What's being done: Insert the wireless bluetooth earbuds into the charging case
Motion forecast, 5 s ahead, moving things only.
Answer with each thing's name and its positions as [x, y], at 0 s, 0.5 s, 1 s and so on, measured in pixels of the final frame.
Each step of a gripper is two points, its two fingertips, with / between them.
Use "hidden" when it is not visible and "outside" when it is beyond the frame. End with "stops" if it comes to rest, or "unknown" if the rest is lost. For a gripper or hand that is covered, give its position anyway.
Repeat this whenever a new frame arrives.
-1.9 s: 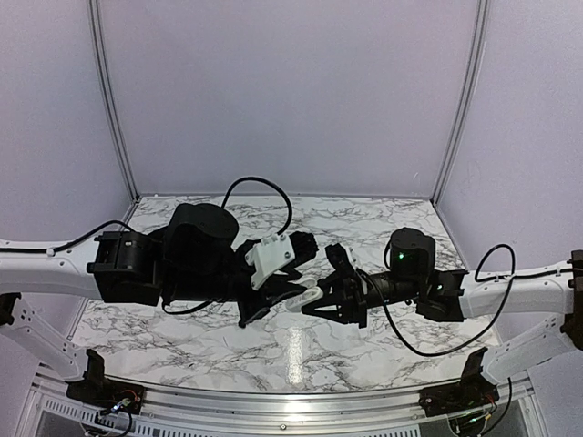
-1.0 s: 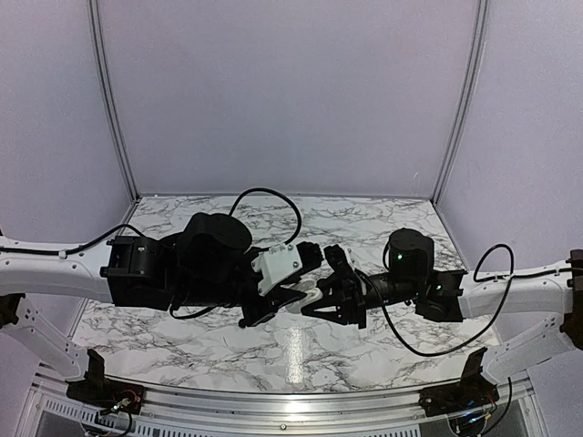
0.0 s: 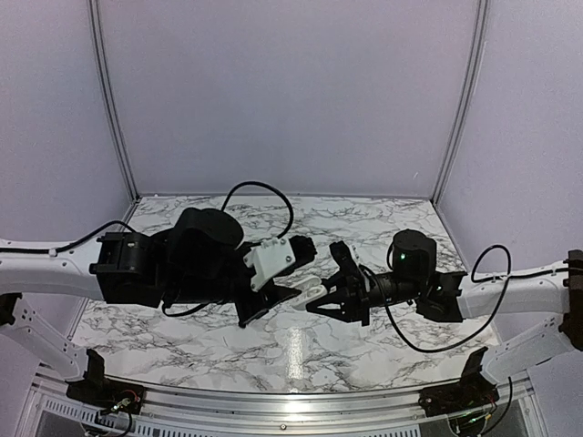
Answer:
white charging case: [308, 292] [309, 285] [311, 285] [312, 285] [314, 285] [321, 283] [322, 287] [322, 288] stops
white earbud: [315, 291] [317, 285] [318, 284] [319, 285] [322, 285] [329, 284] [330, 287] [329, 288] stops
robot's left gripper: [291, 273]/[298, 292] [247, 261]/[259, 277] [230, 271]/[246, 283] [218, 293]/[233, 299] [224, 301]/[233, 304] [233, 301]/[240, 302] [241, 292]/[252, 296] [246, 287]/[260, 298] [256, 298]/[267, 309] [253, 302]/[264, 312] [240, 305]/[250, 312]
robot's right gripper: [308, 306]/[307, 297] [311, 300]/[311, 291] [312, 298]/[312, 290] [314, 299]/[314, 291] [316, 298]/[315, 289] [324, 297]/[323, 287] [323, 303]/[322, 293] stops

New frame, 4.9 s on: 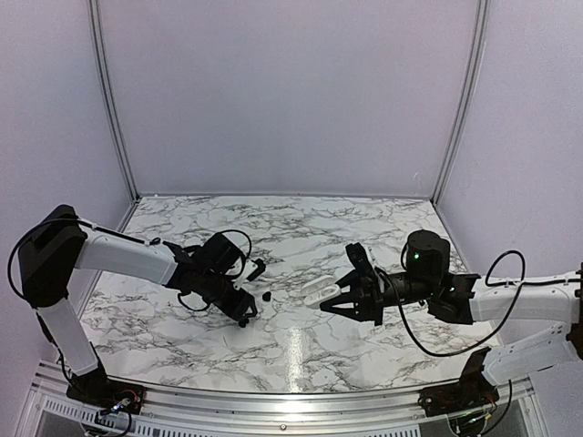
robot's left gripper: [243, 306]/[254, 314] [229, 300]/[238, 304] [231, 299]/[237, 306] [230, 305]/[238, 318] [239, 301]/[247, 314] [246, 298]/[254, 311] [252, 293]/[260, 303] [254, 299]/[260, 306] stops

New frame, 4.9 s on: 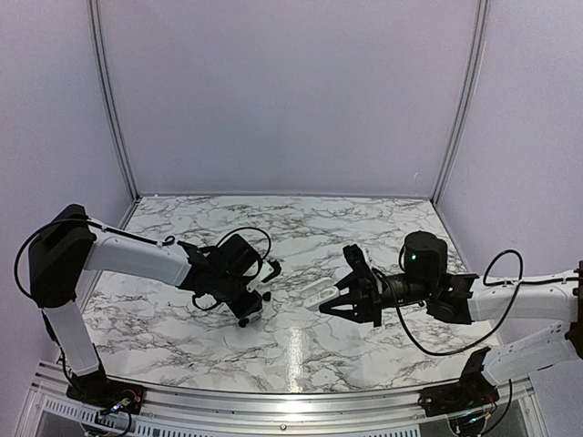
white earbud: [254, 314] [254, 314] [254, 314] [253, 312] [252, 311] [252, 310] [251, 310] [251, 309] [250, 309] [250, 308] [249, 303]
robot's left gripper: [252, 301]/[259, 309] [252, 303]/[258, 310] [251, 302]/[258, 310] [249, 301]/[254, 306] [247, 298]/[253, 304] [245, 298]/[252, 306] [249, 289]/[255, 296] [250, 300]/[255, 305] [249, 299]/[254, 304] [247, 297]/[251, 301] [246, 295]/[247, 297]

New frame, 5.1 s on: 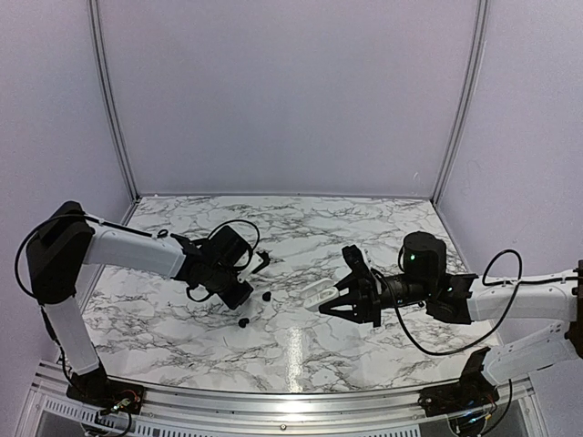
white charging case: [320, 294] [307, 303] [300, 303] [296, 303] [297, 305] [298, 304] [297, 304] [297, 304] [296, 303] [296, 302] [290, 300]
white earbud: [327, 294] [315, 302] [308, 301] [304, 301] [304, 303] [305, 302] [305, 302] [305, 302] [305, 302] [304, 301] [298, 299]
white earbud: [249, 302] [255, 276] [270, 293] [283, 305] [291, 303] [292, 303] [291, 306] [291, 308] [291, 308] [291, 309] [285, 307]
robot's left gripper: [245, 295]/[246, 296] [247, 272]/[248, 274] [269, 305]/[269, 307] [278, 305]/[279, 307] [287, 304]/[288, 306] [287, 306]/[288, 307] [286, 310]/[287, 312] [288, 314]/[289, 315] [283, 306]/[286, 317] [264, 285]/[271, 304] [253, 281]/[269, 323]
robot's right gripper: [320, 309]/[319, 299] [311, 317]/[309, 307] [301, 312]/[300, 302] [298, 317]/[296, 307] [298, 319]/[297, 309] [299, 318]/[299, 308] [299, 317]/[299, 307] [300, 322]/[299, 311] [300, 320]/[298, 309] [299, 317]/[297, 307] [292, 316]/[290, 305]

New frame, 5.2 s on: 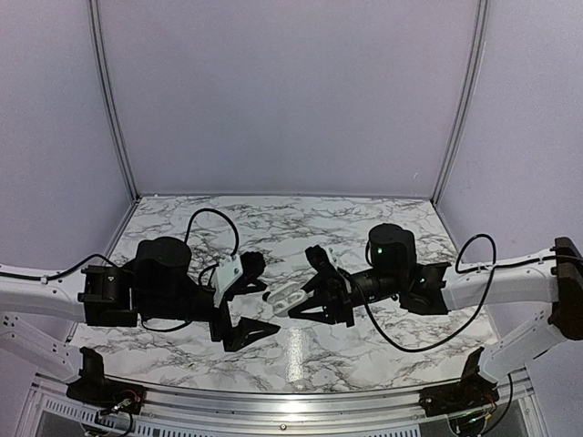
robot's left gripper: [265, 288]/[278, 329] [276, 307]/[284, 342] [272, 295]/[282, 327] [271, 284]/[282, 307] [270, 281]/[280, 300] [261, 274]/[269, 290] [279, 290]/[281, 297] [283, 293]/[285, 300] [285, 293]/[288, 300] [287, 291]/[290, 297] [288, 295]/[288, 295]

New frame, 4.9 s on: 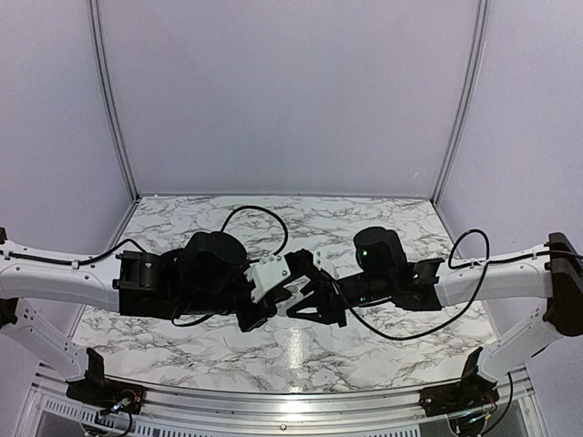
white charging case: [287, 300] [290, 302] [293, 303] [295, 304] [298, 304] [298, 304] [293, 303] [292, 302] stops
white earbud: [294, 298] [297, 300] [301, 300] [303, 301] [305, 302] [305, 302] [301, 301] [299, 300] [298, 299] [298, 300] hidden
white earbud: [281, 308] [283, 310] [287, 310] [289, 310] [292, 311] [292, 311] [288, 310] [285, 308] [284, 308] [284, 309] hidden
robot's left gripper: [288, 295]/[288, 295] [290, 296]/[290, 296] [294, 296]/[294, 296] [299, 300]/[299, 300] [303, 301]/[303, 301] [299, 295]/[301, 299] [284, 278]/[291, 299] [263, 287]/[273, 324] [280, 308]/[284, 341] [282, 296]/[290, 329] [283, 299]/[288, 322]
robot's right gripper: [288, 313]/[289, 305] [290, 316]/[291, 307] [294, 316]/[293, 306] [298, 318]/[297, 309] [302, 320]/[301, 310] [299, 317]/[298, 306] [294, 317]/[293, 306] [292, 314]/[291, 304] stops

